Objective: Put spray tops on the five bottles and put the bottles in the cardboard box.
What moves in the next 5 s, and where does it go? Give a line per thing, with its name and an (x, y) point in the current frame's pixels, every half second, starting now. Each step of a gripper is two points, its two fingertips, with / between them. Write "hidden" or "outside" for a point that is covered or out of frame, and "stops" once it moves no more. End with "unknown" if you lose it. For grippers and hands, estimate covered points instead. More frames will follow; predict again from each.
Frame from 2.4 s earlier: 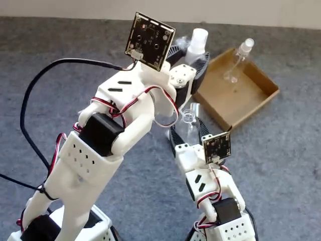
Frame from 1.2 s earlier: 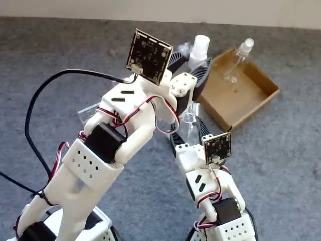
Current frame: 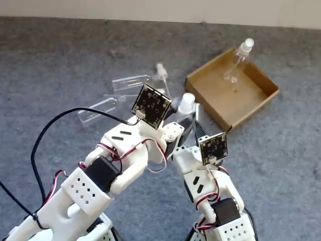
white spray top with tube: (185, 109) (185, 111) (187, 113) (186, 116) (188, 115) (189, 114) (189, 114) (210, 109) (230, 97) (230, 74) (228, 59)
clear plastic bottle: (185, 132) (185, 132) (186, 133) (185, 133) (186, 132) (186, 132) (186, 132) (205, 128) (221, 119) (222, 98) (219, 82)
left gripper: (180, 102)/(195, 112) (179, 103)/(194, 114) (182, 106)/(197, 117) (179, 110)/(195, 121) (173, 118)/(193, 131) (164, 127)/(188, 142) (124, 136)/(152, 145) (117, 143)/(134, 146) (108, 142)/(121, 141) (91, 132)/(104, 129) (84, 133)/(96, 128)
right gripper: (171, 126)/(196, 120) (171, 126)/(196, 120) (172, 127)/(197, 121) (171, 126)/(196, 120) (171, 125)/(196, 119) (172, 123)/(197, 119) (172, 123)/(197, 119) (191, 116)/(218, 116) (207, 102)/(237, 106) (207, 85)/(237, 89) (205, 68)/(234, 72)

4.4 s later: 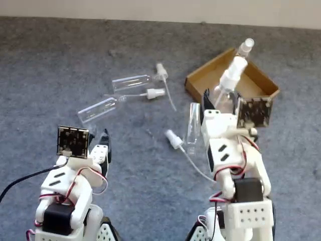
white spray top with tube: (231, 77) (228, 60) (226, 54) (223, 49) (218, 48) (217, 51) (216, 53) (217, 53) (218, 54) (218, 55) (220, 57)
clear plastic bottle: (222, 102) (219, 83) (217, 76) (214, 69) (210, 68) (209, 71) (209, 72) (209, 72) (210, 73) (210, 75) (211, 77)
left gripper: (93, 132)/(106, 129) (84, 133)/(96, 129) (85, 131)/(96, 126) (86, 129)/(97, 124) (87, 129)/(97, 125) (87, 128)/(97, 124) (87, 128)/(97, 124) (87, 128)/(97, 124) (87, 128)/(97, 123) stops
right gripper: (208, 89)/(238, 93) (205, 69)/(235, 73) (205, 64)/(232, 67) (205, 60)/(228, 61) (202, 59)/(224, 61) (202, 60)/(223, 62) (201, 61)/(222, 63) (202, 61)/(224, 63) (203, 62)/(228, 64) (203, 63)/(229, 65) (203, 63)/(231, 65)

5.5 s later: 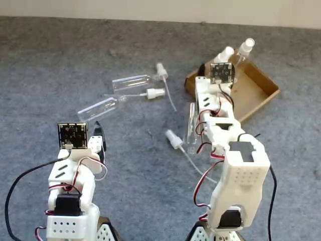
left gripper: (86, 126)/(97, 121) (86, 126)/(97, 121) (86, 126)/(97, 121) (86, 126)/(97, 121) (86, 126)/(97, 121) (86, 126)/(95, 121) (85, 126)/(93, 121) (83, 126)/(91, 121) stops
right gripper: (203, 63)/(233, 65) (204, 63)/(234, 65) (204, 62)/(235, 64) (205, 61)/(236, 63) (208, 53)/(240, 56) (208, 59)/(241, 60) (199, 70)/(232, 68) (186, 84)/(219, 79) (190, 99)/(223, 94) (205, 114)/(236, 113) (200, 126)/(231, 123)

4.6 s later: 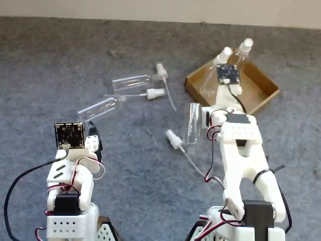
clear plastic bottle: (193, 127) (189, 127) (188, 127) (189, 128) (190, 129) (191, 130) (191, 130) (187, 129) (185, 127) (178, 118) (177, 116)
white spray top with tube: (179, 145) (175, 148) (172, 150) (169, 150) (166, 150) (165, 150) (165, 150) (165, 150) (165, 150) (155, 140) (153, 137)
right gripper: (208, 117)/(239, 117) (198, 129)/(229, 125) (190, 135)/(221, 128) (187, 134)/(217, 125) (183, 133)/(213, 121) (194, 135)/(223, 125) (201, 139)/(228, 128) (190, 144)/(215, 128) (181, 153)/(204, 134) (166, 144)/(188, 124) (163, 142)/(184, 121)

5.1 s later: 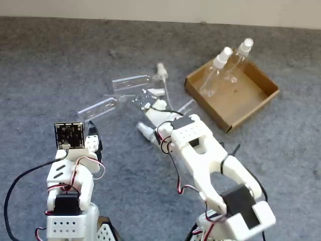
clear plastic bottle: (177, 116) hidden (190, 133) (190, 133) (190, 133) (190, 135) (190, 137) (189, 142) (187, 137) stops
right gripper: (163, 142)/(184, 121) (161, 136)/(179, 111) (183, 138)/(193, 110) (188, 142)/(191, 111) (194, 146)/(189, 113) (193, 149)/(189, 117) (193, 152)/(188, 121) (189, 152)/(191, 124) (183, 149)/(191, 123) (176, 147)/(192, 126) (171, 138)/(198, 126)

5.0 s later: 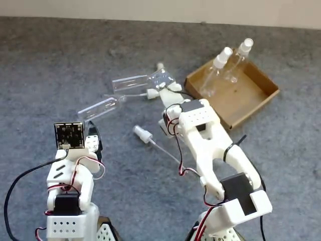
clear plastic bottle: (187, 138) (187, 138) (186, 139) (185, 141) hidden hidden hidden (191, 129) (193, 133) stops
left gripper: (82, 126)/(90, 121) (82, 126)/(90, 121) (82, 126)/(90, 121) (82, 126)/(90, 121) (82, 126)/(90, 121) (82, 126)/(90, 121) (82, 126)/(90, 121) (92, 126)/(101, 122) (76, 129)/(85, 126) (94, 130)/(103, 130) (113, 127)/(121, 128)
right gripper: (171, 138)/(198, 126) (173, 141)/(197, 127) (175, 144)/(196, 130) (177, 146)/(193, 134) (177, 140)/(194, 130) (177, 132)/(197, 123) (178, 129)/(200, 122) (179, 130)/(202, 123) (182, 133)/(206, 127) (181, 130)/(206, 124) (181, 130)/(206, 124)

